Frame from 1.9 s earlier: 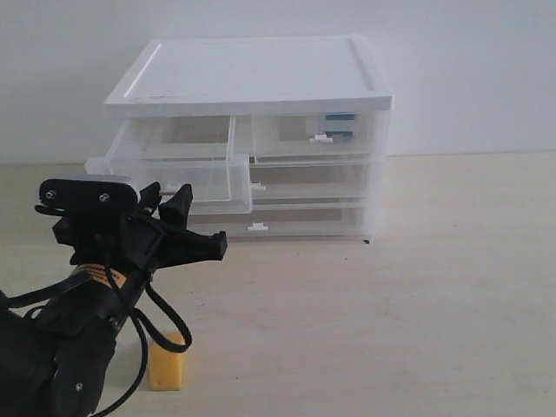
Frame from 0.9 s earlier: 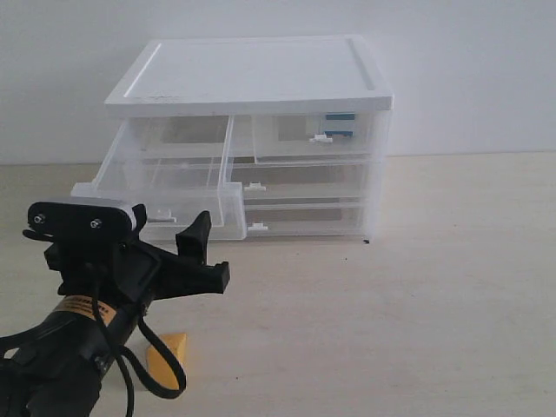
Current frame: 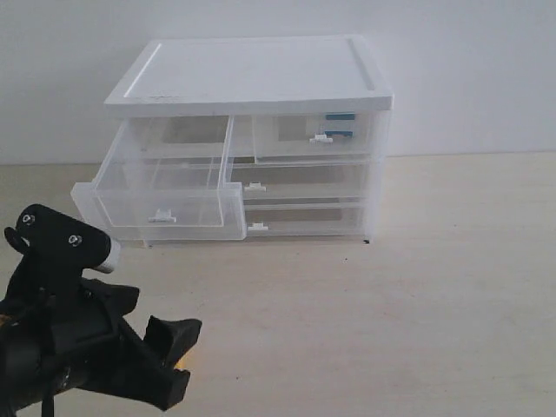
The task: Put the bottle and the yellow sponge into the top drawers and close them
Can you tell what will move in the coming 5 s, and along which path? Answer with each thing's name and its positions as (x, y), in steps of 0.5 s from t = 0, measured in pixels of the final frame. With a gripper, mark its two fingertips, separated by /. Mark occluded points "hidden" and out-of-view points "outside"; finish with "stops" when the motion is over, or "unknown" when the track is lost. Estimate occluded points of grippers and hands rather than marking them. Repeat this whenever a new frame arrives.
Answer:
yellow sponge: (167, 361) (167, 361) (167, 361) (167, 361) (167, 361) (167, 361) (167, 361) (167, 361) (170, 354) (149, 308) (130, 203)
robot's left gripper: (137, 298)/(195, 326) (183, 368)/(217, 413) outside (96, 404)/outside (112, 357)/(181, 375) (138, 352)/(205, 360) (142, 351)/(207, 360) (147, 349)/(209, 358) (162, 353)/(192, 362) (117, 332)/(146, 356) (102, 182)/(138, 201)

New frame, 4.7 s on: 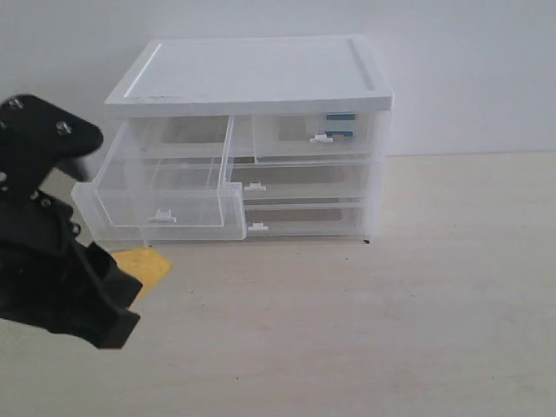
yellow sponge: (133, 280) (129, 151) (157, 148) (174, 167) (180, 175) (182, 179) (182, 179) (182, 179) (184, 174) (189, 159) (191, 140)
small clear plastic drawer: (166, 180) (166, 180) (166, 180) (166, 180) (166, 180) (166, 180) (166, 180) (166, 180) (169, 176) (176, 165) (181, 150)
robot's left gripper: (102, 273)/(134, 295) (100, 140)/(137, 157) (144, 143)/(175, 153) (163, 163)/(193, 166) (170, 167)/(199, 168) (160, 162)/(208, 164) (109, 130)/(125, 135) (123, 251)/(126, 253) (175, 218)/(179, 219) (194, 188)/(197, 190) (182, 156)/(185, 157)

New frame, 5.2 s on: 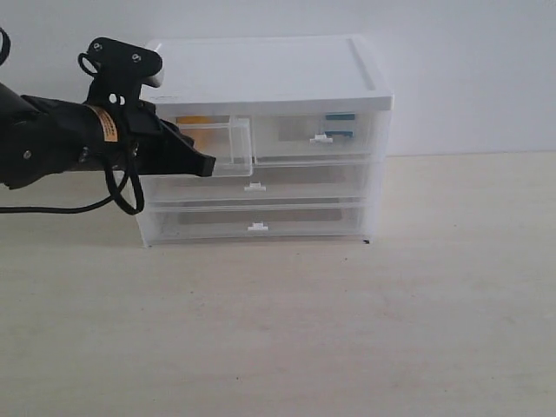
robot's left gripper: (186, 148)/(190, 149) (181, 127)/(184, 128) (161, 133)/(164, 134) (65, 181)/(69, 182) outside outside outside outside outside outside outside

